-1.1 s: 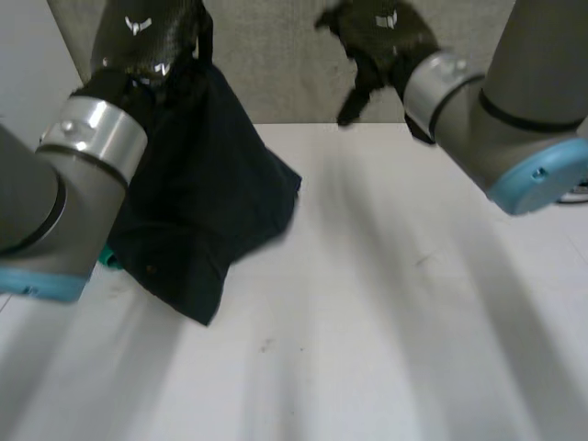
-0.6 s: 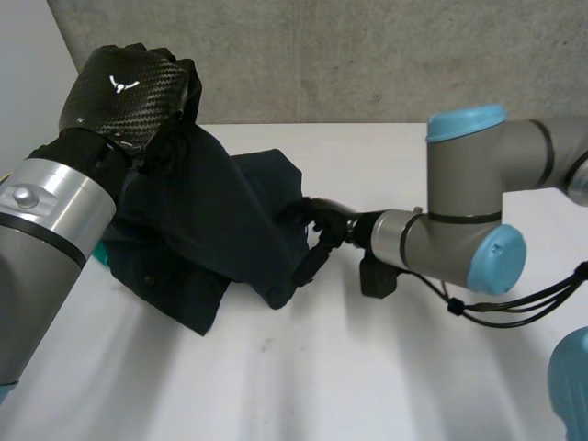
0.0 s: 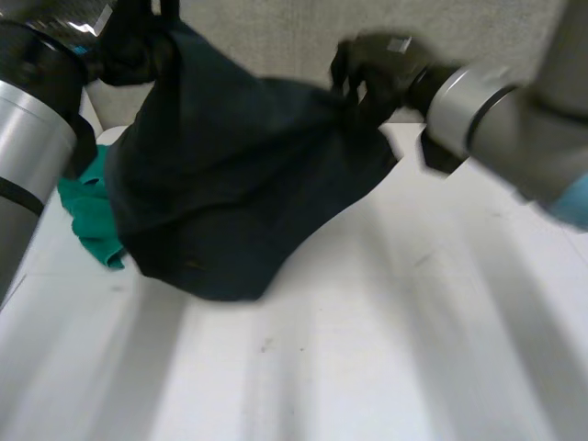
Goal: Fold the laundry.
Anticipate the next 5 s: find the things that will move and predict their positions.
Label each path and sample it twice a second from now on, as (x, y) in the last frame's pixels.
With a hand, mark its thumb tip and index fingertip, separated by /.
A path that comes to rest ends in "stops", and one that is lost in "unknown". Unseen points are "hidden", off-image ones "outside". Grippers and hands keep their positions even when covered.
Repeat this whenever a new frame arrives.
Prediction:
dark navy shorts: (234, 173) (334, 223) (330, 288) (329, 285) (332, 274) (327, 219) (302, 75) (310, 240) (309, 266) stops
left robot hand: (168, 51)/(172, 26) (190, 103)/(197, 64) (233, 249)/(247, 168) (206, 267)/(232, 202) (223, 240)/(241, 199) (225, 176)/(237, 157) (192, 62)/(202, 52) (222, 289)/(240, 260) (176, 317)/(198, 266) (198, 349)/(218, 298) (211, 367)/(230, 317)
right robot hand: (355, 124)/(337, 93) (402, 86)/(384, 54) (402, 212)/(379, 152) (400, 248)/(382, 210) (398, 239)/(383, 210) (397, 232)/(385, 210) outside (418, 264)/(399, 237) (441, 296)/(422, 267) (442, 299)/(421, 268) (443, 301)/(421, 269)

